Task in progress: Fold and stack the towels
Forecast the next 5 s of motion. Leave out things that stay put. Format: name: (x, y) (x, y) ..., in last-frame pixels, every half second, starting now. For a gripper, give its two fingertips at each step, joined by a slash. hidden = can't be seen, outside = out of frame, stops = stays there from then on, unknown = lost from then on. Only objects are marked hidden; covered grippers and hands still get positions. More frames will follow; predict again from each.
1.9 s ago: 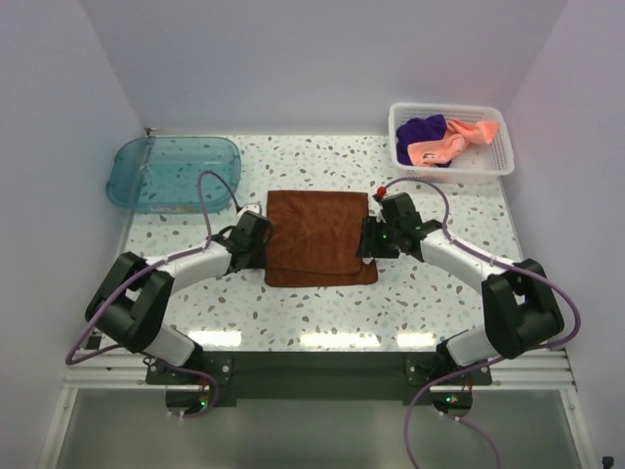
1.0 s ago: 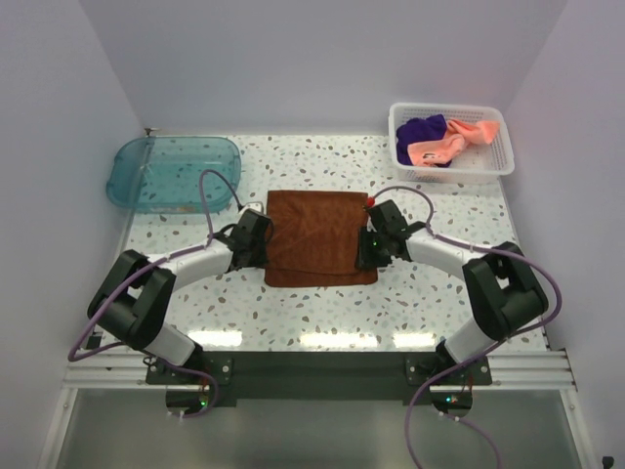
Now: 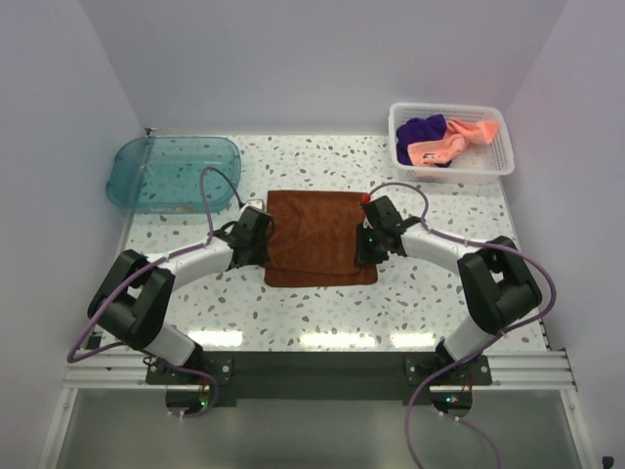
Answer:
brown towel: (319, 238) (319, 237) (323, 246) (324, 251) (326, 251) (326, 256) (326, 258) stops
robot's left gripper: (261, 257)/(261, 257) (264, 238)/(264, 238) (269, 258)/(269, 258) (270, 284)/(270, 284) (278, 255)/(278, 255) (273, 298)/(273, 298) (270, 299)/(276, 299) (260, 287)/(281, 286) (279, 289)/(287, 289) (269, 296)/(280, 296) (254, 220)/(282, 227)
robot's right gripper: (355, 263)/(359, 263) (363, 245)/(363, 245) (377, 258)/(377, 258) (378, 279)/(378, 279) (377, 246)/(377, 246) (387, 285)/(387, 285) (380, 287)/(390, 286) (378, 281)/(389, 279) (367, 292)/(373, 291) (364, 299)/(381, 299) (360, 228)/(382, 222)

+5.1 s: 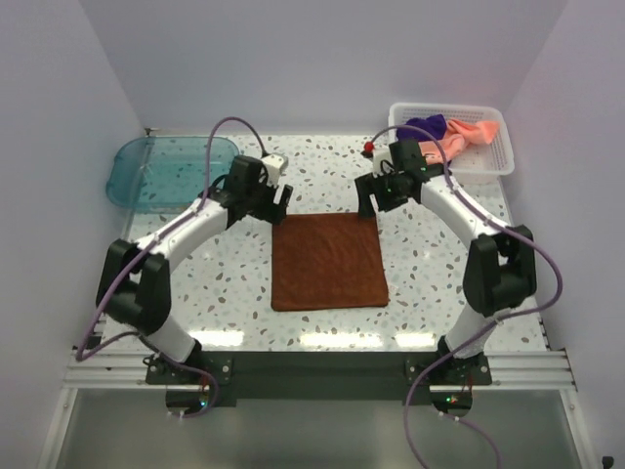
brown towel: (328, 262) (328, 262) (328, 262) (328, 262) (328, 262) (328, 262) (325, 251) (325, 231) (327, 231) (328, 235) (328, 244)
robot's left gripper: (260, 205)/(285, 216) (273, 206)/(287, 220) (276, 211)/(286, 223) (277, 211)/(286, 222) (277, 214)/(284, 221) (278, 219)/(278, 219) (274, 208)/(274, 208) (274, 185)/(274, 185) (275, 190)/(275, 190) (276, 204)/(276, 204) (273, 220)/(273, 220)
robot's right gripper: (360, 215)/(380, 207) (363, 210)/(375, 199) (364, 222)/(372, 213) (365, 220)/(369, 215) (366, 220)/(369, 216) (367, 218)/(367, 218) (369, 203)/(369, 203) (372, 189)/(372, 189) (374, 185)/(374, 185) (376, 191)/(377, 191) (375, 220)/(376, 219)

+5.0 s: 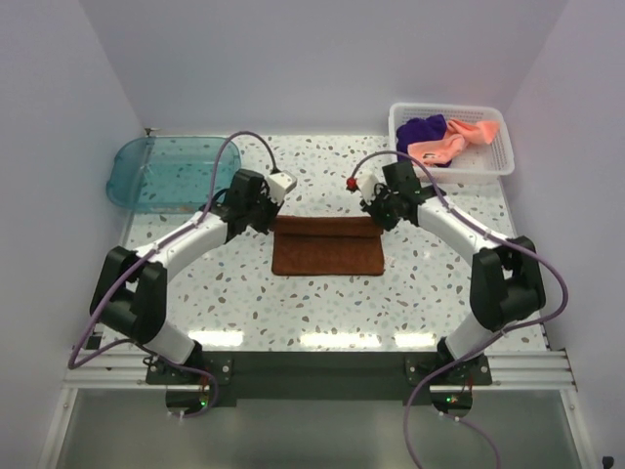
robot's left gripper: (273, 220)/(273, 220) (274, 231)/(274, 231) (273, 239)/(273, 239) (274, 243)/(274, 243) (276, 262)/(276, 262) (275, 263)/(280, 265) (266, 256)/(285, 265) (292, 257)/(299, 258) (282, 273)/(284, 273) (279, 274)/(282, 274) (276, 275)/(278, 275)
robot's right gripper: (376, 222)/(376, 221) (377, 226)/(377, 226) (377, 241)/(377, 241) (377, 241)/(378, 241) (378, 248)/(379, 248) (378, 254)/(380, 252) (367, 255)/(383, 244) (367, 246)/(381, 244) (375, 271)/(389, 272) (363, 259)/(370, 260) (365, 255)/(372, 255)

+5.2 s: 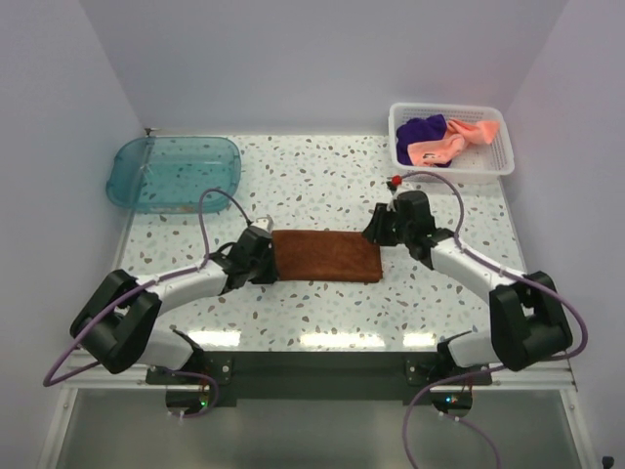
brown towel: (326, 256) (326, 256) (329, 255) (331, 253) (335, 253) (339, 255) (339, 255) (339, 255) (339, 255) (337, 256) (334, 258)
robot's left gripper: (275, 275)/(278, 275) (273, 277)/(279, 276) (261, 253)/(276, 252) (271, 273)/(278, 272) (284, 279)/(294, 277) (233, 253)/(260, 243) (204, 251)/(233, 240) (202, 251)/(232, 241) (202, 251)/(232, 241) (238, 269)/(263, 256) (262, 268)/(283, 253)
robot's right gripper: (363, 234)/(370, 235) (369, 240)/(376, 241) (342, 235)/(357, 231) (355, 271)/(365, 269) (372, 261)/(384, 261) (312, 258)/(332, 246) (282, 281)/(296, 267) (286, 286)/(298, 275) (294, 278)/(295, 278) (293, 280)/(293, 280) (287, 276)/(288, 276)

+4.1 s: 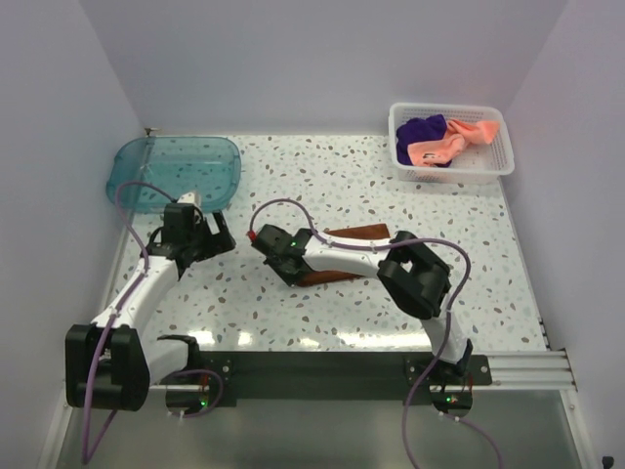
brown towel: (339, 255) (336, 256) (334, 258) (331, 259) (328, 259) (288, 216) (244, 184) (217, 171) (203, 173) (188, 180) (182, 181)
robot's left gripper: (205, 252)/(234, 242) (247, 269)/(271, 257) (265, 267)/(285, 252) (276, 263)/(293, 249) (286, 264)/(287, 263) (269, 210)/(270, 209) (206, 154)/(207, 154) (178, 162)/(179, 162) (162, 162)/(163, 162) (156, 166)/(157, 166) (141, 170)/(149, 170)
robot's right gripper: (295, 278)/(295, 278) (291, 280)/(291, 280) (287, 275)/(287, 275) (285, 277)/(285, 277) (282, 276)/(283, 275) (291, 273)/(318, 256) (331, 269)/(361, 254) (336, 275)/(365, 259) (333, 271)/(362, 254) stops

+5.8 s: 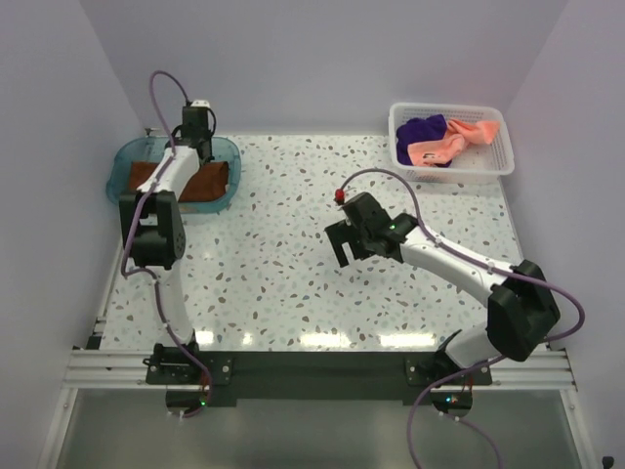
salmon pink towel with panda: (452, 142) (452, 142) (452, 142) (452, 142) (452, 142) (451, 142) (453, 144) (444, 130) (413, 154) (370, 223) (342, 270)
robot's left gripper: (195, 156)/(200, 156) (215, 176)/(217, 176) (217, 178)/(226, 178) (187, 152)/(220, 147) (225, 222)/(255, 222) (231, 225)/(261, 225) (234, 225)/(263, 225) (234, 223)/(263, 223) (228, 217)/(258, 217) (218, 213)/(249, 212) (258, 223)/(288, 227)
robot's right gripper: (341, 258)/(370, 243) (348, 259)/(379, 246) (353, 253)/(384, 242) (410, 163)/(443, 168) (406, 141)/(429, 147) (402, 145)/(421, 152) (427, 156)/(427, 156) (449, 92)/(449, 92) (375, 55)/(375, 55) (345, 232)/(346, 231) (356, 275)/(374, 269)

